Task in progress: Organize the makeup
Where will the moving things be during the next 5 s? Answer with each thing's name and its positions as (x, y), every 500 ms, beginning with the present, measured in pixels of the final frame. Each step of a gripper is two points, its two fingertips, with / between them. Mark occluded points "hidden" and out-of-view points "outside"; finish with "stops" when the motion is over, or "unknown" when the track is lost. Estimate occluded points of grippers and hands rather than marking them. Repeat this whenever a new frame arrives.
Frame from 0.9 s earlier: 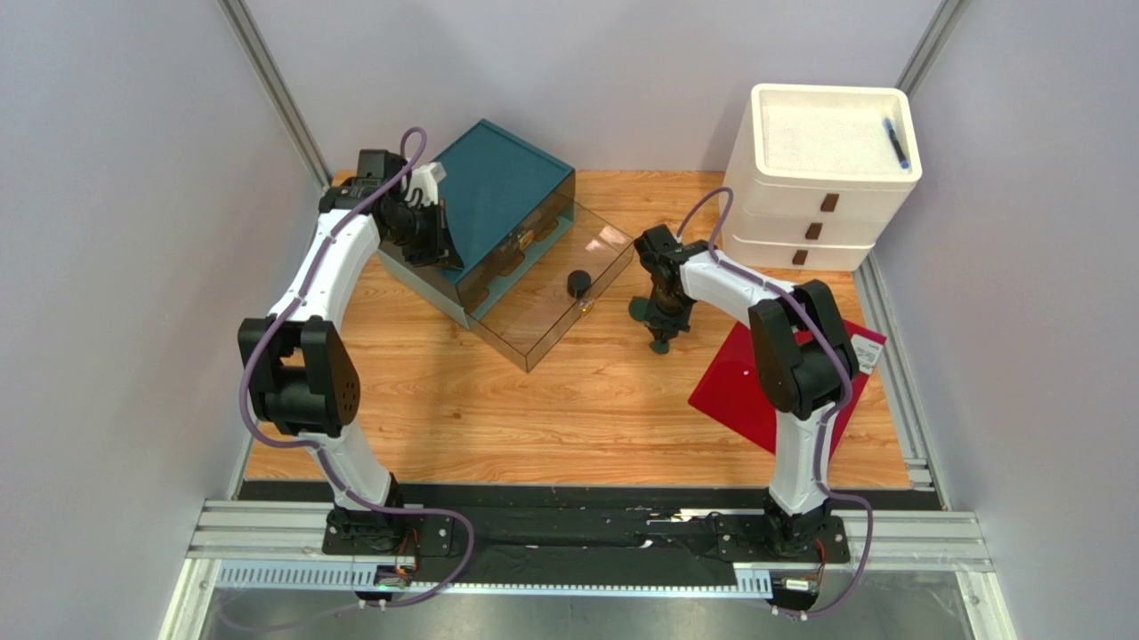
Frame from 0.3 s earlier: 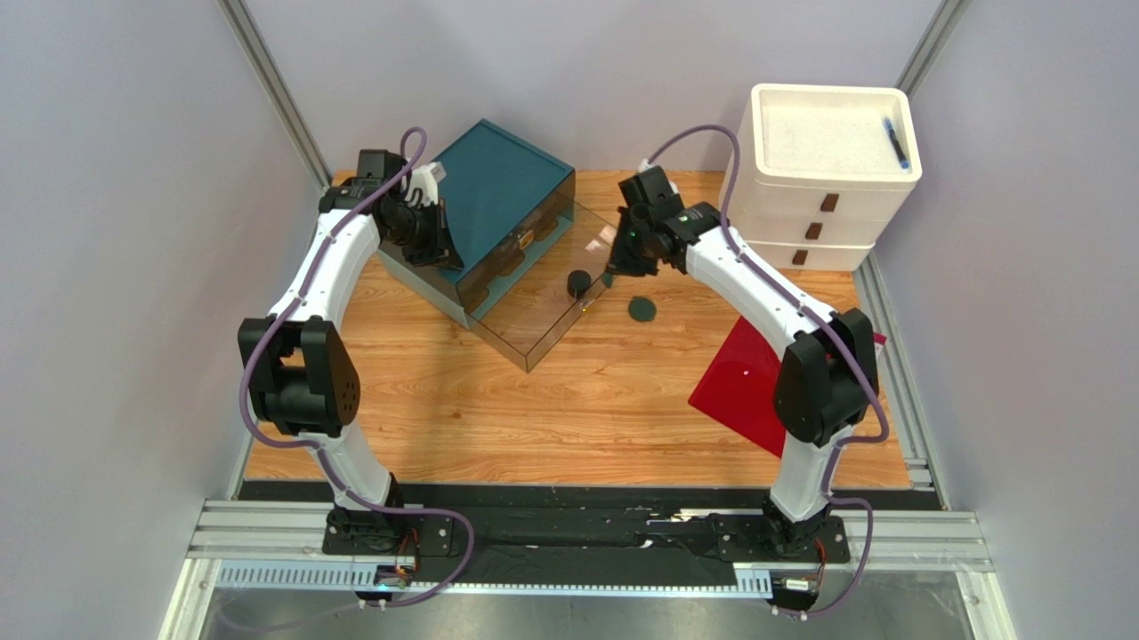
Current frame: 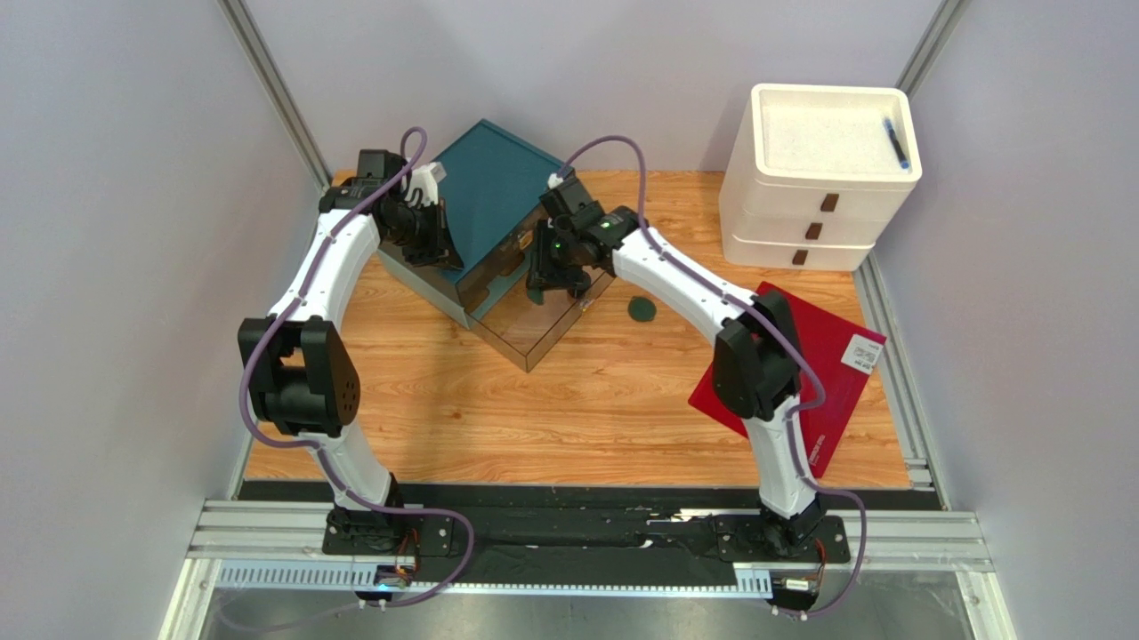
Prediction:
dark green round compact: (536, 293) (525, 324) (521, 334) (521, 334) (521, 334) (521, 334) (521, 334) (521, 334) (516, 330) (505, 322) hidden
dark green round compact: (641, 309) (641, 309) (641, 309) (642, 306) hidden (569, 236) (542, 283) (527, 309) (521, 305) (509, 297) hidden
transparent organizer drawer: (553, 284) (553, 284) (553, 284) (553, 284) (553, 284) (553, 284) (553, 284) (553, 284) (547, 280) (520, 262) (497, 246)
robot's right gripper: (530, 282)/(542, 284) (555, 271)/(585, 279) (624, 293)/(653, 305) (626, 304)/(650, 314) (644, 308)/(644, 308) (609, 243)/(609, 243) (556, 261)/(583, 267) (635, 287)/(635, 287) (602, 316)/(602, 316) (555, 285)/(555, 285) (526, 288)/(526, 288)

